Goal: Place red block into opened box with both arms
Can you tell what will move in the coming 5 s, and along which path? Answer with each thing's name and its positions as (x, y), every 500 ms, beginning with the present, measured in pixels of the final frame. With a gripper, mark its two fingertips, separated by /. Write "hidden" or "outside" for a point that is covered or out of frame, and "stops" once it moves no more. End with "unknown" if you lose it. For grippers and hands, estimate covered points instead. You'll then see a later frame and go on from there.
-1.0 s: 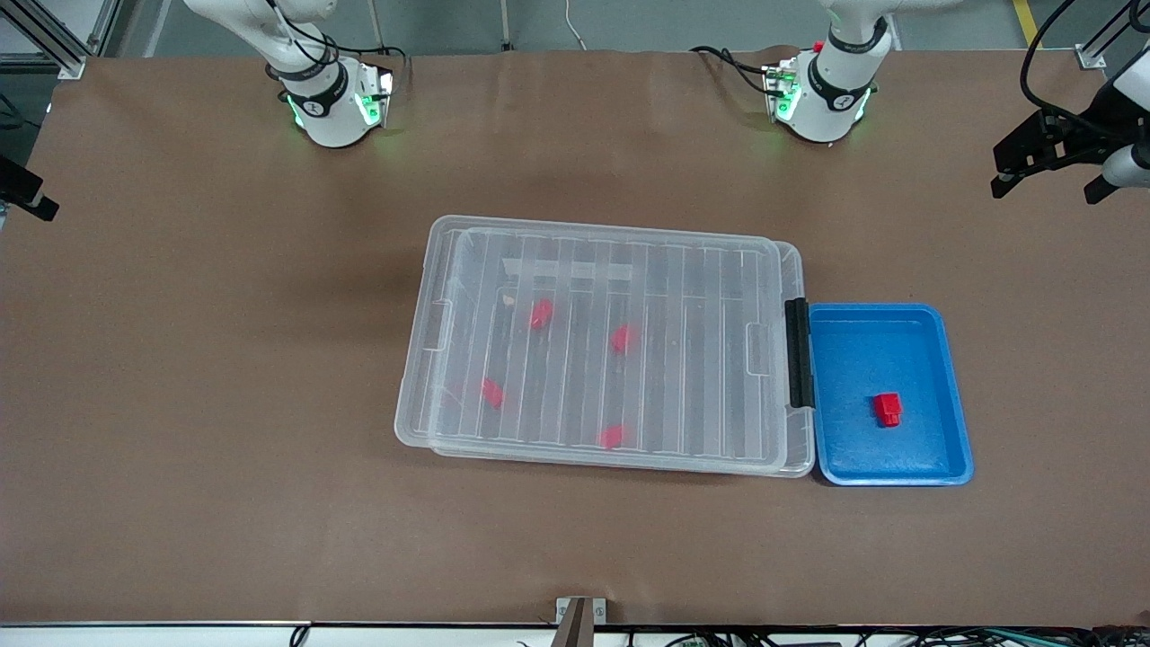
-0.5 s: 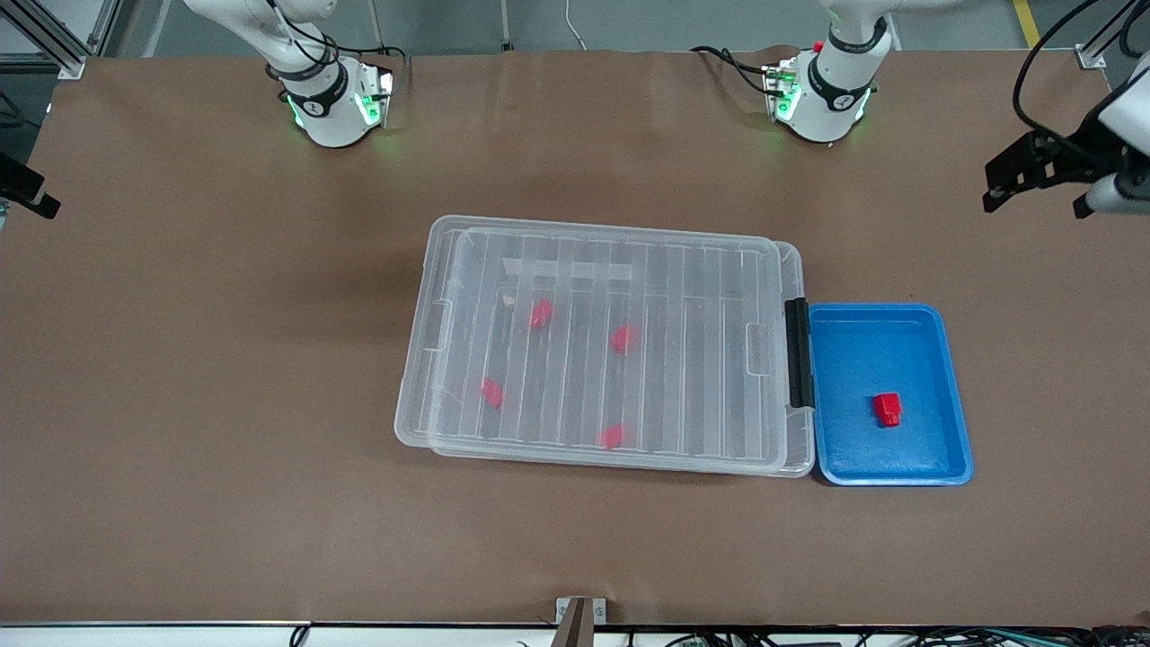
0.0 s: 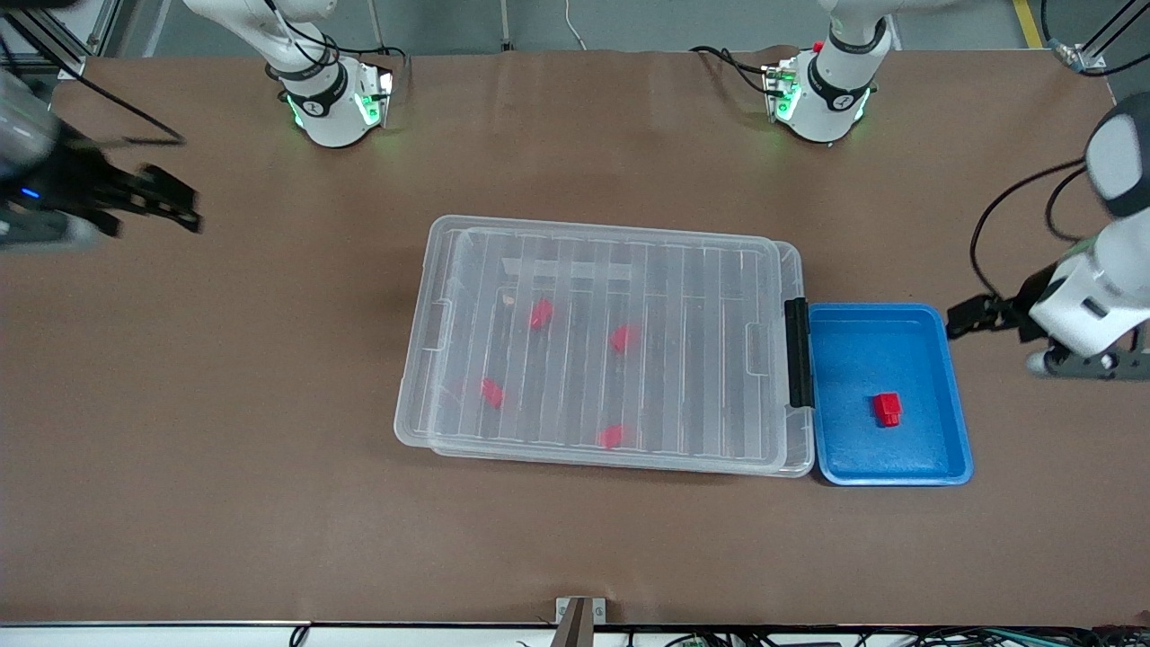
red block: (888, 410) (888, 410) (888, 410) (893, 410) (909, 402) (854, 359) (776, 328) (726, 331) hidden hidden hidden
clear ribbed plastic lid: (597, 341) (597, 341) (597, 341) (596, 342) (591, 343) (581, 345) (548, 345) (515, 343) (484, 341) stops
robot's left gripper: (953, 330)/(1020, 333) (900, 389)/(955, 391) (874, 416)/(919, 416) (877, 418)/(896, 418) (913, 409)/(933, 410) (865, 362)/(888, 362) (758, 328)/(780, 325) (717, 339)/(737, 336) (715, 346)/(735, 344) (698, 349)/(716, 349) (686, 357)/(712, 357)
robot's right gripper: (121, 231)/(196, 227) (339, 332)/(397, 325) (368, 348)/(423, 340) (380, 356)/(433, 347) (377, 362)/(430, 352) (374, 362)/(427, 352) (329, 365)/(382, 354) (283, 363)/(337, 351) (253, 363)/(307, 350) (245, 361)/(300, 349) (144, 302)/(213, 309)

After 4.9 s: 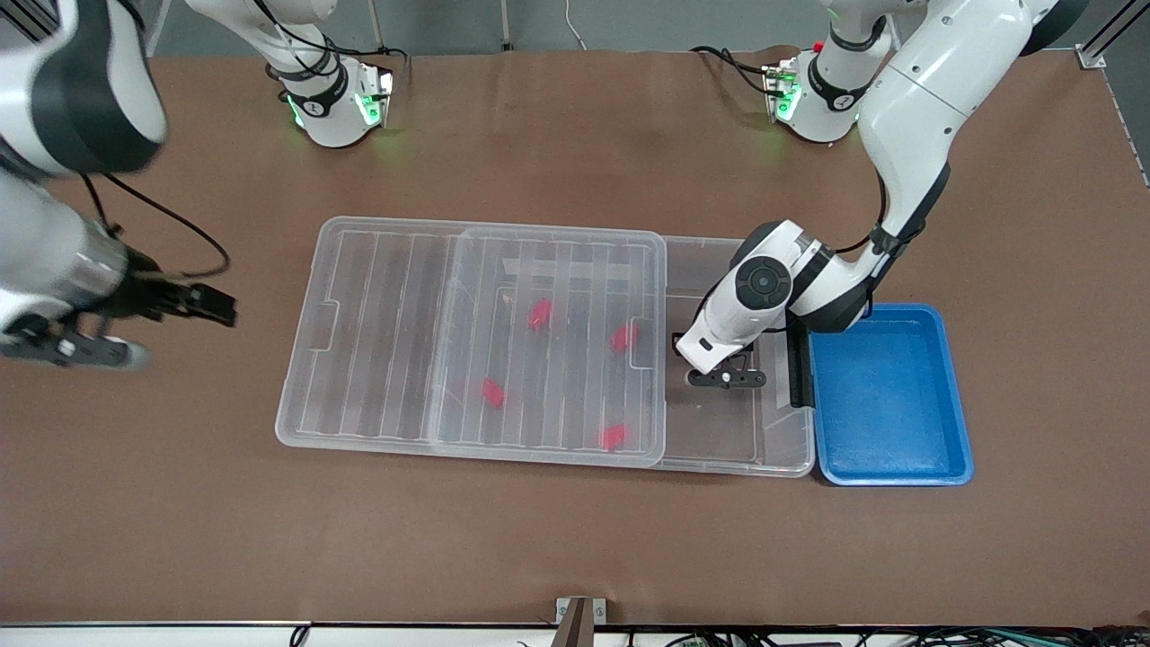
clear ribbed plastic lid: (480, 341) (480, 341) (480, 341) (480, 341) (480, 341) (481, 341) (488, 340) (522, 341) (573, 342) (599, 344) (602, 345)
robot's left gripper: (687, 356)/(710, 356) (681, 361)/(729, 362) (694, 350)/(747, 351) (769, 345)/(834, 344) (860, 329)/(936, 328) (966, 297)/(1049, 302) (990, 219)/(1076, 225) (1005, 207)/(1088, 211) (1002, 207)/(1084, 211) (979, 204)/(1060, 211) (979, 204)/(1061, 211)
robot's right gripper: (166, 316)/(233, 321) (32, 233)/(100, 249) outside/(62, 234) (8, 242)/(75, 243) (180, 334)/(190, 333) (266, 337)/(267, 337) (295, 334)/(296, 334) (338, 332)/(338, 332) (398, 333)/(398, 333) (416, 337)/(417, 337) (379, 347)/(388, 345)

